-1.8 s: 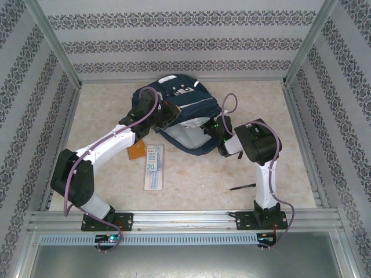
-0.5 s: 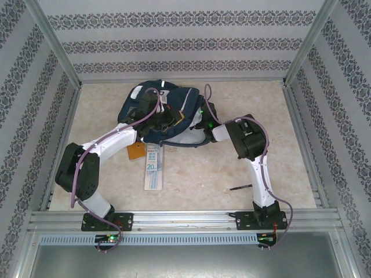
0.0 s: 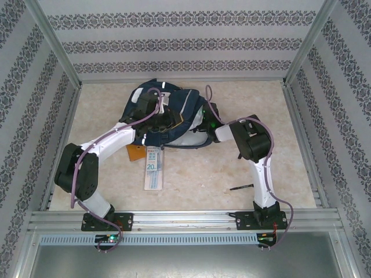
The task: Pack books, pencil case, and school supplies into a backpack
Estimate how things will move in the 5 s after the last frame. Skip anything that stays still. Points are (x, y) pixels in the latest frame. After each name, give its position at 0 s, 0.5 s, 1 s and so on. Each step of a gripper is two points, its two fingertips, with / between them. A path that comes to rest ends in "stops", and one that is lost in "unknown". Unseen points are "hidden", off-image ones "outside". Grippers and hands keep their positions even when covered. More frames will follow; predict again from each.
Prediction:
navy blue backpack: (168, 115) (166, 115) (160, 114) (163, 110) (172, 110) (176, 111) (177, 111) (177, 111) (177, 111) (178, 111) (185, 109)
left gripper: (183, 120)/(179, 124) (139, 112)/(135, 118) (127, 108)/(124, 114) (133, 107)/(131, 112) (142, 106)/(140, 111) (145, 103)/(143, 108) (140, 82)/(143, 90) (143, 128)/(146, 137) (155, 130)/(137, 140) (159, 131)/(144, 140) (161, 129)/(152, 133)
right gripper: (192, 126)/(192, 131) (201, 122)/(200, 129) (194, 121)/(193, 127) (194, 121)/(193, 127) (204, 120)/(203, 127) (212, 109)/(211, 115) (237, 111)/(232, 123) (237, 140)/(232, 149) (199, 131)/(197, 141) (184, 131)/(184, 141) (173, 141)/(175, 151)

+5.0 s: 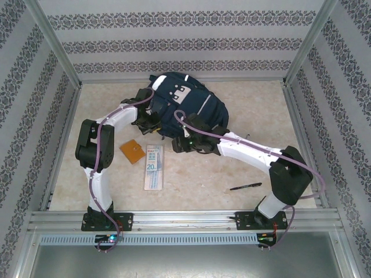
navy blue backpack: (185, 109) (193, 109) (195, 109) (196, 110) (199, 111) (198, 112) (206, 115) (207, 119) (205, 123) (206, 121) (208, 116)
left gripper: (161, 129)/(152, 133) (162, 129)/(154, 134) (164, 128)/(156, 133) (165, 127)/(157, 134) (173, 131)/(166, 135) (169, 130)/(162, 133) (173, 115)/(163, 118) (176, 129)/(165, 135) (176, 138)/(167, 143) (173, 137)/(167, 140) (170, 126)/(162, 130)
right gripper: (173, 141)/(175, 151) (162, 141)/(163, 151) (158, 135)/(159, 141) (163, 137)/(165, 145) (180, 142)/(180, 151) (198, 145)/(198, 155) (201, 149)/(202, 159) (185, 146)/(188, 156) (176, 147)/(179, 156) (185, 148)/(187, 157) (199, 145)/(200, 153)

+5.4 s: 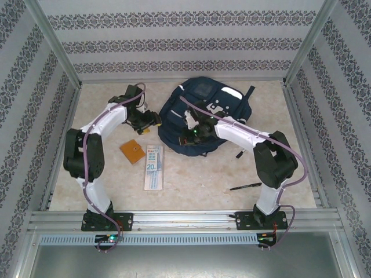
navy blue backpack: (204, 116) (203, 116) (212, 113) (215, 112) (214, 111) stops
left gripper: (161, 125)/(148, 131) (172, 129)/(158, 140) (177, 127)/(169, 133) (179, 126)/(172, 130) (178, 126)/(171, 129) (177, 126)/(169, 129) (197, 121)/(191, 128) (208, 131)/(202, 136) (212, 133)/(205, 138) (211, 128)/(206, 132) (211, 124)/(206, 128)
right gripper: (180, 137)/(181, 144) (171, 138)/(173, 145) (190, 139)/(192, 146) (206, 137)/(207, 144) (219, 132)/(218, 140) (231, 128)/(230, 136) (237, 119)/(234, 128) (238, 118)/(235, 126) (237, 119)/(235, 127) (234, 120)/(234, 128) (232, 121)/(234, 129)

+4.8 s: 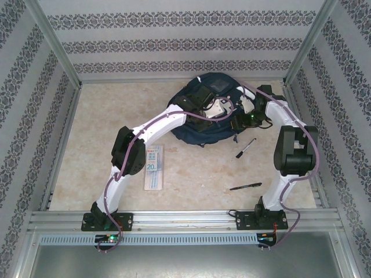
navy blue backpack: (212, 109) (212, 110) (213, 110) (215, 112) (217, 111) (219, 110) (220, 110) (220, 108) (220, 107) (213, 105) (212, 106)
left gripper: (211, 125)/(206, 129) (212, 123)/(207, 128) (213, 122)/(208, 127) (214, 122)/(209, 126) (215, 123)/(210, 128) (213, 126)/(209, 132) (202, 134)/(200, 142) (199, 130)/(197, 138) (195, 126)/(195, 134) (214, 127)/(214, 134) (212, 122)/(210, 128)
right gripper: (232, 121)/(234, 129) (233, 121)/(235, 129) (234, 120)/(236, 127) (227, 127)/(227, 134) (224, 126)/(224, 134) (218, 125)/(218, 134) (204, 123)/(209, 131) (206, 121)/(213, 129) (208, 119)/(217, 126) (205, 109)/(211, 117) (208, 111)/(212, 118)

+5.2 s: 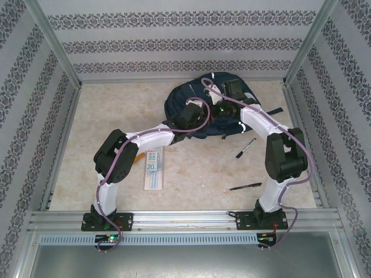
navy blue backpack: (212, 106) (213, 106) (216, 111) (222, 112) (224, 114) (223, 116) (223, 118) (222, 119) (222, 121) (223, 124) (224, 126)
white marker with black cap: (246, 148) (246, 148) (246, 148) (246, 148) (246, 148) (246, 149) (246, 149) (246, 150) (247, 151) (249, 152) (251, 154)
left gripper: (210, 120)/(208, 126) (206, 122)/(205, 128) (198, 123)/(197, 130) (190, 123)/(188, 129) (188, 124)/(189, 131) (191, 127)/(195, 135) (187, 124)/(190, 132) (182, 121)/(185, 128) (182, 123)/(185, 128) (183, 125)/(186, 131) (178, 123)/(182, 130)
right gripper: (209, 112)/(213, 119) (209, 112)/(214, 120) (203, 115)/(211, 123) (209, 121)/(217, 129) (211, 123)/(219, 131) (211, 124)/(218, 132) (211, 129)/(218, 135) (208, 135)/(215, 139) (200, 139)/(207, 142) (196, 141)/(202, 146) (203, 142)/(206, 149)

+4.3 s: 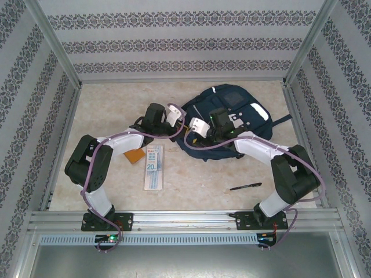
navy blue backpack: (223, 123) (223, 125) (224, 127) (223, 128) (222, 129) (221, 129) (225, 130) (226, 132) (226, 134) (208, 142) (208, 142)
white marker with black cap: (248, 152) (250, 153) (252, 155) (252, 155) (252, 156) (252, 156) (255, 158) hidden hidden (257, 157) hidden
left gripper: (185, 126)/(187, 131) (180, 124)/(184, 131) (174, 122)/(180, 130) (174, 123)/(178, 130) (173, 124)/(176, 130) (173, 126)/(174, 130) (180, 133)/(183, 138) (181, 133)/(183, 138) (181, 133)/(183, 138) (176, 114)/(176, 118) (170, 119)/(173, 128)
right gripper: (194, 141)/(200, 144) (201, 142)/(205, 148) (208, 143)/(209, 151) (209, 142)/(210, 150) (210, 141)/(212, 150) (211, 140)/(213, 149) (205, 120)/(199, 146) (203, 128)/(200, 147) (202, 136)/(201, 147) (196, 149)/(199, 160) (201, 145)/(203, 156)

